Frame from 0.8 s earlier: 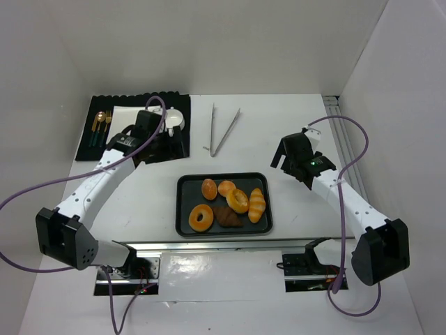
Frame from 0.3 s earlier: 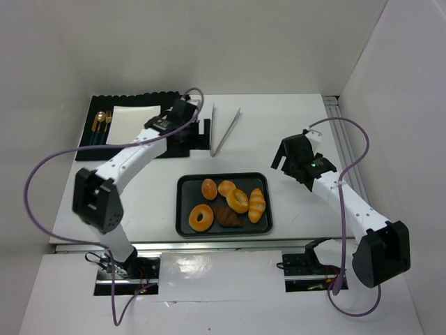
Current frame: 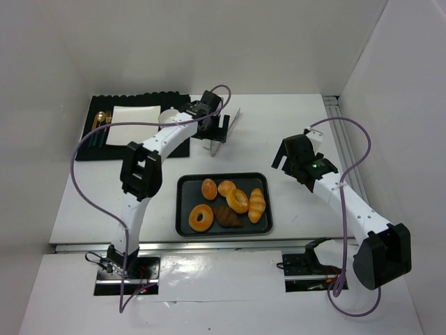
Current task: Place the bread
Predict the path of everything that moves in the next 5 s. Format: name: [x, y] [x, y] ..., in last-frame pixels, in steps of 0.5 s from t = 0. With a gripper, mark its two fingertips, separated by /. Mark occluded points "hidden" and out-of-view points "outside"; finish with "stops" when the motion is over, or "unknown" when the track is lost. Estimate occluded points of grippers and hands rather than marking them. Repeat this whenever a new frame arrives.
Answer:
metal tongs: [221, 131] [221, 131] [219, 130] [211, 124] [191, 162] [168, 211] [171, 222] [175, 221] [165, 174] [143, 129] [140, 118]
ring-shaped bagel bread: [201, 218] [201, 218] [201, 218] [201, 218] [201, 218] [201, 218] [201, 218] [200, 214] [183, 161] [151, 119] [147, 111]
robot's left gripper: [203, 139]/[223, 142] [208, 142]/[226, 145] [215, 139]/[220, 140] [206, 127]/[211, 128] [177, 188]/[187, 191] [157, 216]/[168, 217] [161, 229]/[172, 230] [168, 230]/[175, 230] [161, 188]/[168, 187] [136, 130]/[141, 127] [135, 127]/[147, 120]

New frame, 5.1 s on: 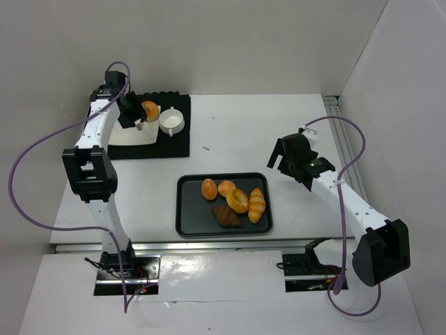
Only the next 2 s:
metal tongs: [141, 117] [170, 93] [210, 121] [221, 133] [221, 135]
robot's left gripper: [134, 125]/[145, 119] [157, 100]/[168, 97] [211, 132]/[221, 133] [206, 136]/[226, 138] [181, 133]/[204, 134]

